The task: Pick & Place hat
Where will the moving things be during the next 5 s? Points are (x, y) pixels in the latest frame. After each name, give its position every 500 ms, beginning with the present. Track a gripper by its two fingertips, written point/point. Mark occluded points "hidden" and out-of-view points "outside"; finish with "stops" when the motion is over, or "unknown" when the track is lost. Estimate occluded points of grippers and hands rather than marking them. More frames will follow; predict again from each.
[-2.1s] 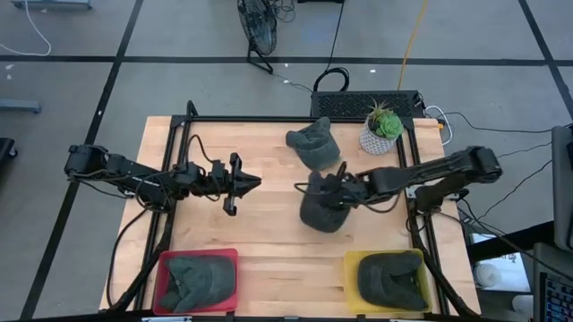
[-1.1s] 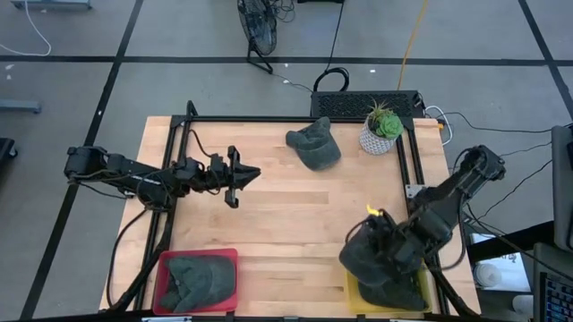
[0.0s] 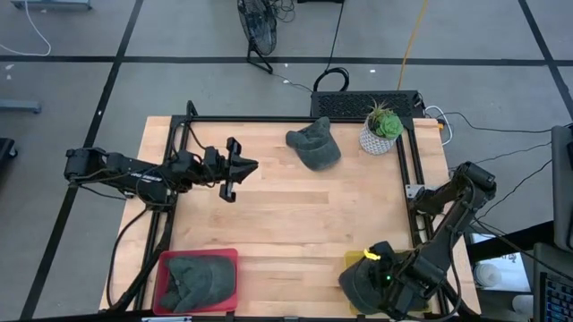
black cap: (371, 285) (366, 290) (360, 295) (360, 296) (360, 296) (360, 296) (360, 296) (360, 296) (360, 296) (358, 296) (367, 294)
robot's right gripper: (371, 275)/(371, 275) (369, 276)/(374, 274) (366, 279)/(371, 276) (368, 287)/(373, 283) (343, 308)/(345, 302) (319, 284)/(320, 279) (323, 297)/(325, 292) (352, 317)/(356, 312) (354, 311)/(361, 303) (356, 303)/(356, 303) (368, 295)/(368, 295)

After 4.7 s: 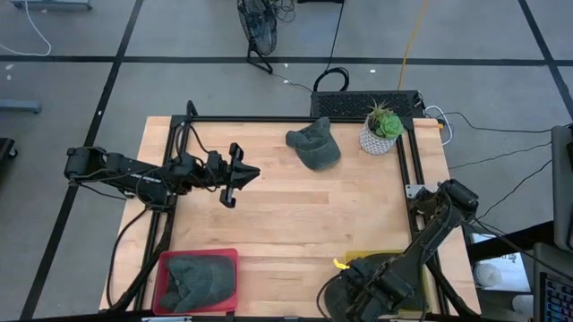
black cap: (356, 296) (373, 293) (374, 288) (382, 284) stops
robot's right gripper: (356, 299)/(356, 299) (377, 289)/(377, 288) (380, 279)/(380, 279) (382, 283)/(382, 283) (387, 272)/(390, 271) (360, 272)/(365, 269) (348, 282)/(350, 279) (363, 285)/(364, 282) (370, 280)/(371, 278) (376, 274)/(378, 271) (390, 280)/(392, 277)

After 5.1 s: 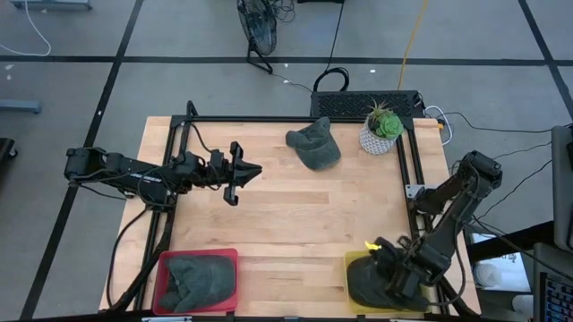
grey-green cap: (314, 144) (314, 144) (314, 144) (314, 144) (314, 144) (314, 144) (315, 144) (317, 145) (317, 149) (310, 164) (305, 182)
robot's left gripper: (263, 168)/(263, 170) (263, 167)/(263, 170) (273, 165)/(273, 167) (280, 168)/(280, 170) (279, 156)/(279, 158) (260, 162)/(259, 164) (257, 172)/(257, 174) (257, 173)/(257, 175) (258, 171)/(257, 173) (258, 166)/(258, 168) (259, 165)/(259, 167)
robot's right gripper: (381, 272)/(383, 270) (333, 232)/(335, 230) (328, 193)/(329, 191) (323, 178)/(323, 178) (315, 151)/(316, 149) (312, 144)/(313, 140) (312, 144)/(314, 139) (316, 146)/(317, 143) (316, 151)/(316, 151) (308, 165)/(308, 165) (303, 182)/(303, 182)

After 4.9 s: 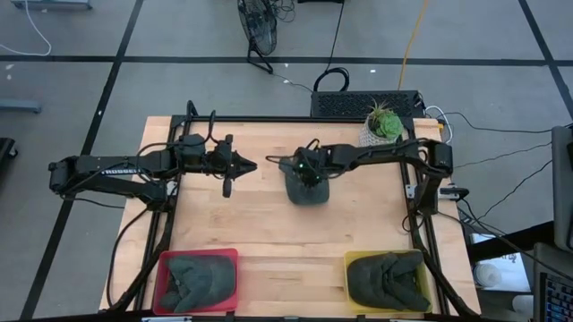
grey-green cap: (306, 178) (299, 196) (294, 209) (289, 212) stops
robot's left gripper: (259, 166)/(259, 168) (259, 165)/(259, 167) (260, 173)/(260, 175) (260, 177)/(260, 180) (255, 183)/(254, 186) (245, 189)/(244, 191) (228, 226)/(229, 228) (227, 246)/(227, 247) (230, 251)/(230, 253) (230, 247)/(231, 249) (267, 216)/(266, 218)
robot's right gripper: (304, 178)/(304, 178) (298, 196)/(298, 196) (293, 211)/(293, 211) (284, 215)/(285, 214) (274, 222)/(275, 216) (277, 227)/(277, 221) (312, 198)/(312, 193) (323, 201)/(323, 198) stops

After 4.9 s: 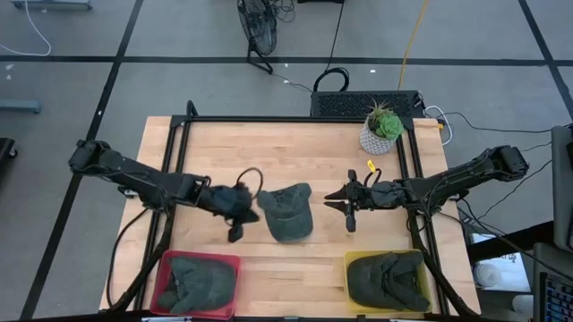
grey-green cap: (286, 211) (287, 211) (288, 211) (287, 212) (276, 216) (264, 220) (251, 237) (237, 263) (219, 273) (215, 283) (215, 291)
robot's left gripper: (258, 221)/(258, 223) (284, 206)/(284, 212) (287, 205)/(288, 214) (287, 212)/(288, 215) (288, 212)/(288, 212) (265, 221)/(265, 222) (246, 244)/(246, 245) (234, 270)/(234, 270) (215, 277)/(215, 277) (219, 286)/(219, 287) (217, 298)/(217, 298)
robot's right gripper: (323, 202)/(323, 198) (324, 204)/(324, 200) (330, 212)/(330, 208) (330, 212)/(330, 208) (331, 212)/(330, 208) (331, 212)/(331, 208) (334, 210)/(334, 206) (334, 203)/(334, 199) (333, 199)/(333, 195) stops

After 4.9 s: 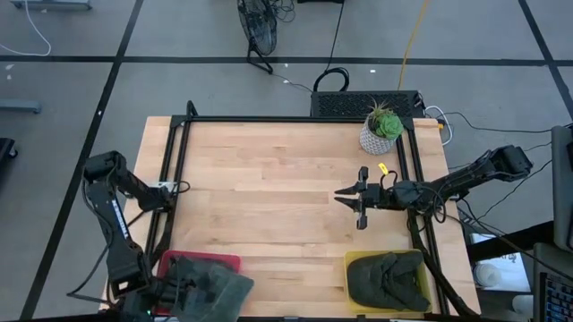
grey-green cap: (216, 292) (211, 288) (207, 284) (216, 285) (222, 291) (227, 295) stops
robot's left gripper: (217, 299)/(217, 299) (216, 288)/(216, 288) (207, 285)/(208, 286) (212, 280)/(216, 284) (213, 268)/(219, 274) (225, 279)/(225, 288) (233, 259)/(227, 269) (237, 279)/(228, 287) (233, 275)/(224, 280) (233, 274)/(223, 278) (234, 276)/(230, 278)

